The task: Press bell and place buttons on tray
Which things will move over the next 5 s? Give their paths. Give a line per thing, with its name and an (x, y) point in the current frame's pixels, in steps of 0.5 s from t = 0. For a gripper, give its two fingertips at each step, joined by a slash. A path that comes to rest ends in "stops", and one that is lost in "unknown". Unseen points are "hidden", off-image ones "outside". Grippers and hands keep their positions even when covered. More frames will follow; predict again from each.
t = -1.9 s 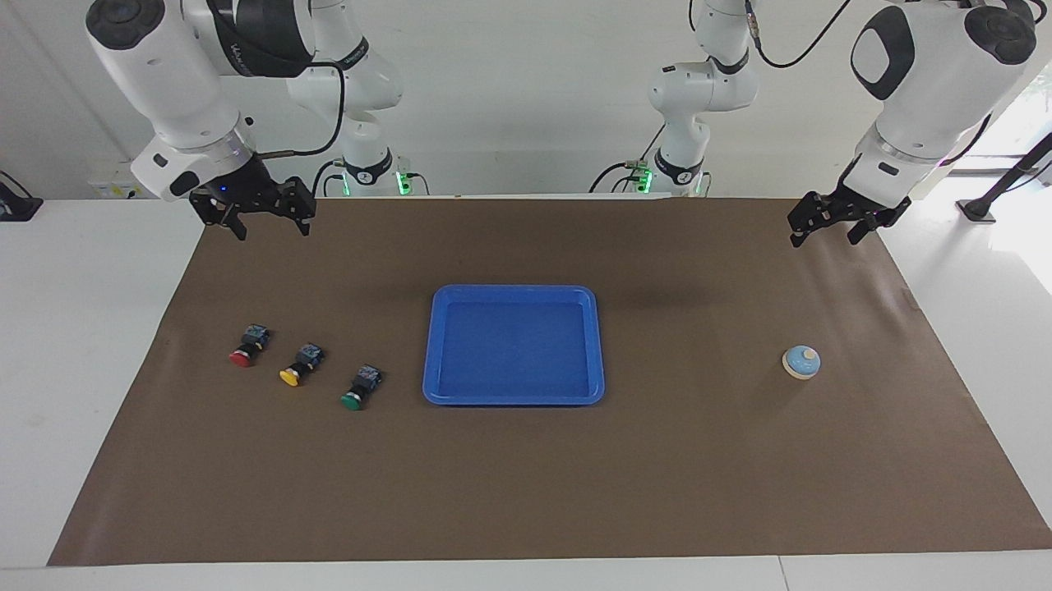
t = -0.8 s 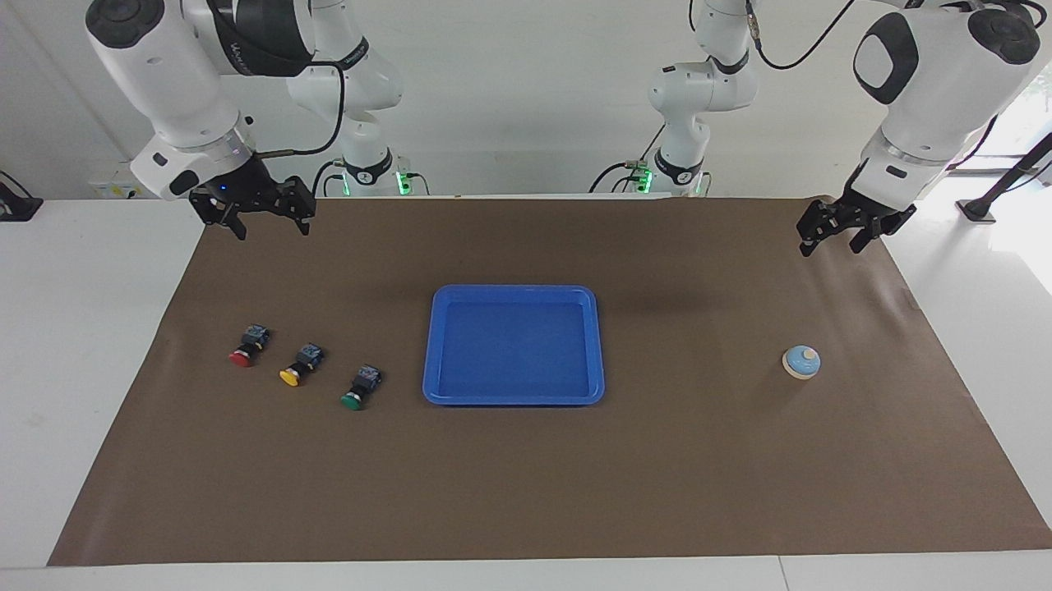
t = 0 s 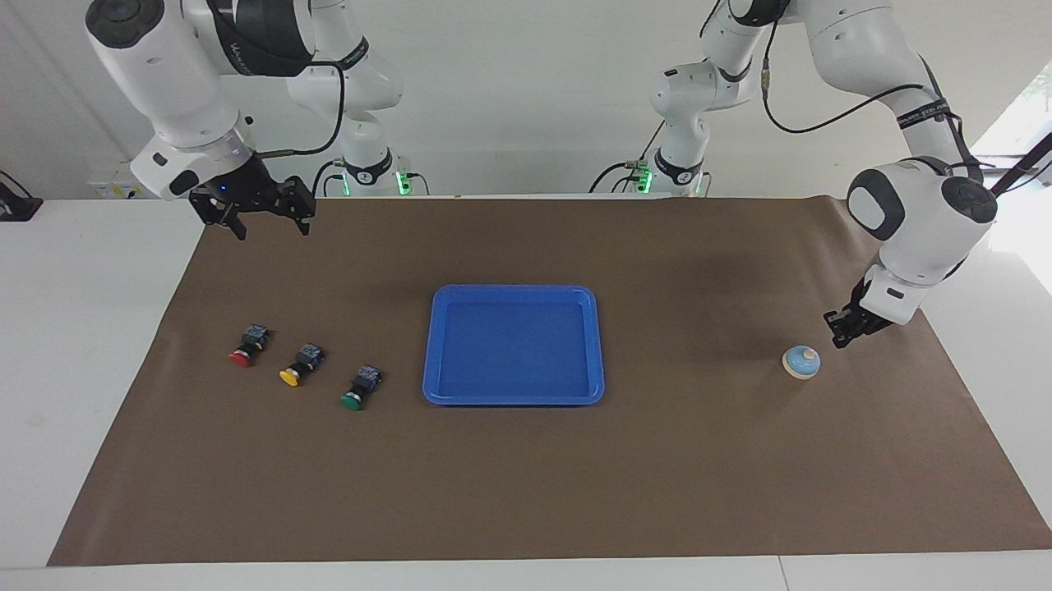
robot's left gripper: (843, 343)/(843, 342) (825, 352)/(826, 352) (817, 353)/(822, 353) (797, 278)/(843, 277) (792, 244)/(842, 242) (798, 239)/(849, 237) (799, 236)/(850, 234) (801, 232)/(853, 229) stops
robot's right gripper: (244, 234)/(302, 230) (244, 234)/(302, 230) (244, 234)/(302, 230) (244, 234)/(302, 230) (244, 234)/(302, 230) (244, 234)/(302, 230) (244, 234)/(302, 230) (244, 234)/(302, 230) (244, 234)/(302, 230) (252, 254)/(309, 253) (308, 333)/(357, 340)

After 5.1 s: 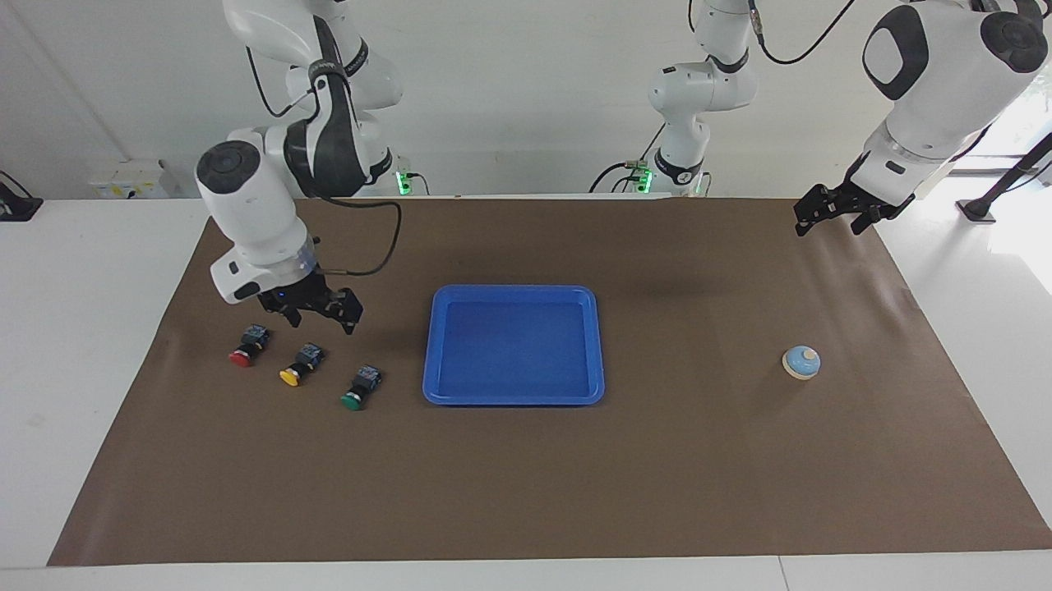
green push button: (360, 387) (360, 387) (361, 388) (375, 380) (415, 361) (471, 353) stops
robot's right gripper: (323, 346)/(370, 354) (338, 377)/(380, 390) (350, 384)/(388, 398) (361, 381)/(379, 388) (424, 344)/(444, 348) (460, 354)/(480, 355) (465, 349)/(485, 352) (420, 317)/(467, 328) (300, 322)/(343, 341) (263, 339)/(300, 360) (290, 359)/(323, 380)

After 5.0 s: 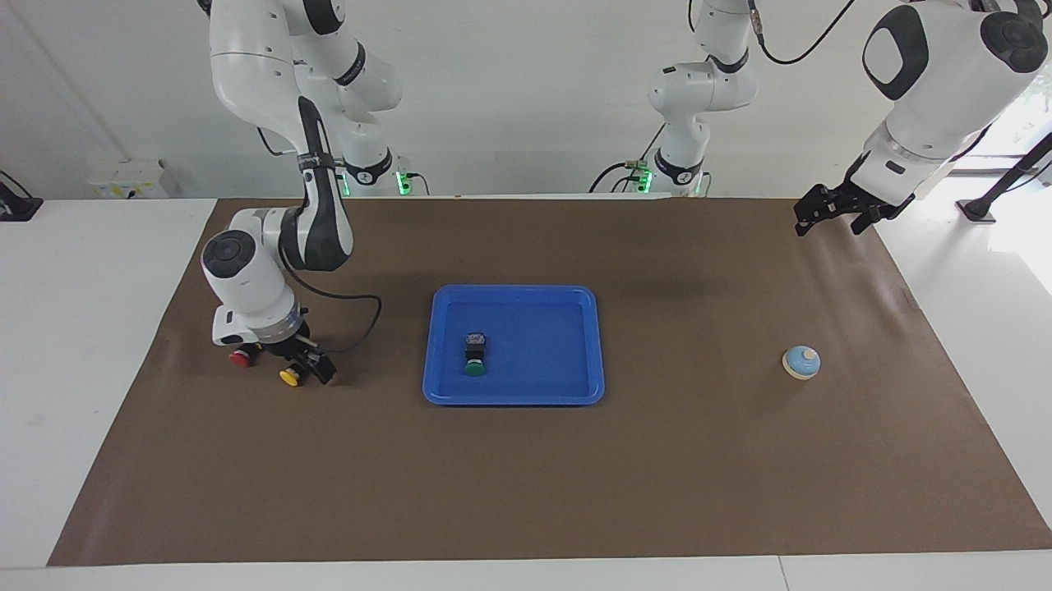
yellow push button: (301, 364) (306, 364) (324, 348) (436, 326) (509, 348) (511, 354) stops
robot's right gripper: (291, 359)/(324, 381) (305, 363)/(320, 372) (322, 343)/(340, 352) (433, 322)/(455, 325) (501, 347)/(522, 347) (502, 357)/(522, 355) (498, 348)/(540, 347) (428, 330)/(478, 338) (251, 331)/(301, 344) (209, 338)/(252, 350) (220, 331)/(261, 342)

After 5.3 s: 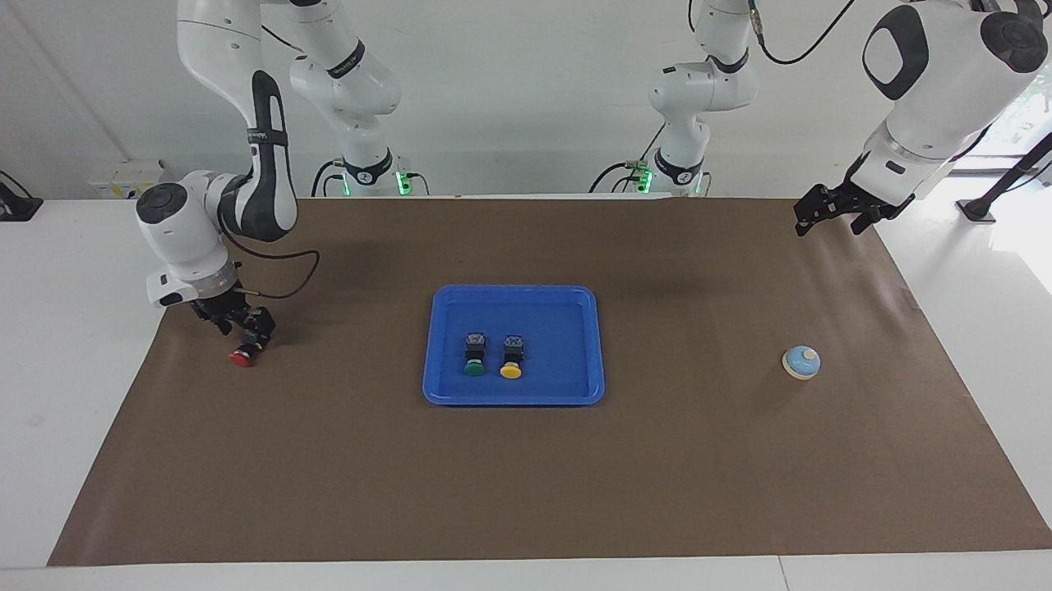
red push button: (250, 345) (252, 344) (306, 341) (403, 332) (527, 339) (553, 346) stops
robot's right gripper: (226, 332)/(263, 342) (243, 339)/(260, 343) (273, 335)/(293, 339) (406, 319)/(427, 323) (521, 331)/(541, 332) (547, 342)/(566, 340) (539, 343)/(568, 342) (447, 332)/(498, 340) (298, 315)/(353, 318) (232, 236)/(292, 237) (240, 224)/(298, 225)

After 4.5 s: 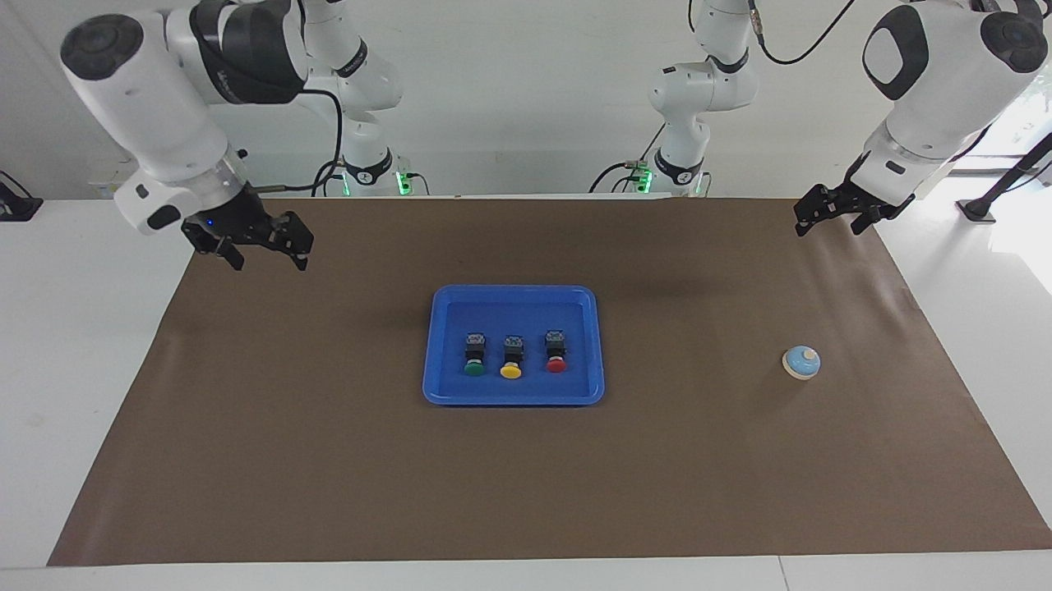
robot's left gripper: (806, 230)/(857, 227) (806, 230)/(857, 227) (806, 230)/(857, 227) (806, 230)/(857, 227) (806, 230)/(857, 227) (805, 231)/(857, 228) (825, 244)/(858, 241) (847, 315)/(848, 315) (826, 340)/(826, 340) (813, 350)/(814, 350) (813, 326)/(847, 322)
robot's right gripper: (234, 243)/(293, 244) (240, 222)/(298, 223) (243, 240)/(300, 241) (242, 240)/(300, 241) (236, 238)/(294, 240) stops

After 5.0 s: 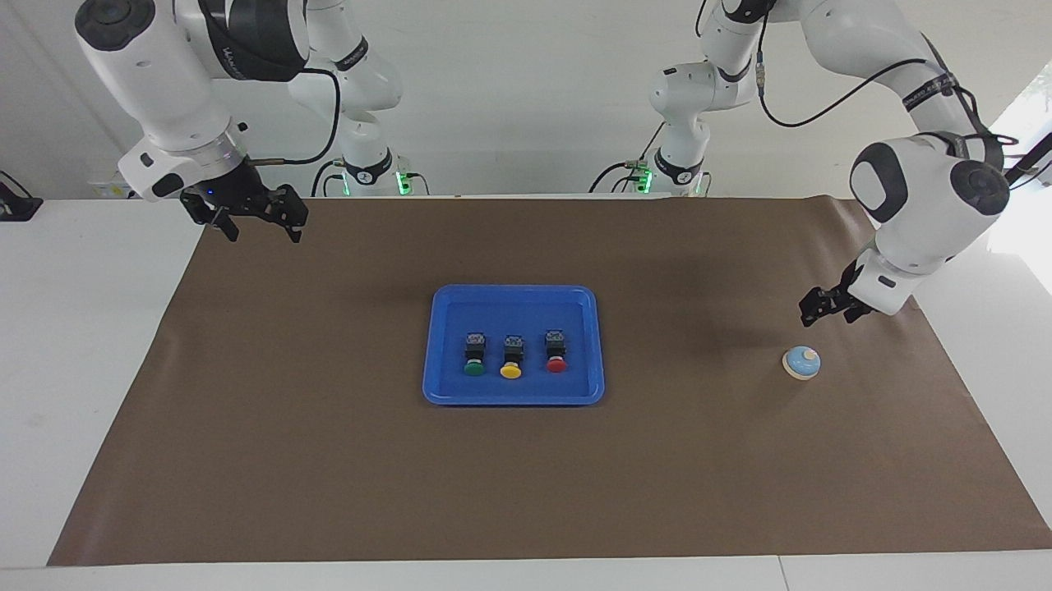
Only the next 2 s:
robot's left gripper: (813, 320)/(851, 316) (807, 239)/(857, 235) (797, 234)/(847, 231) (802, 237)/(852, 234) (803, 239)/(854, 236)

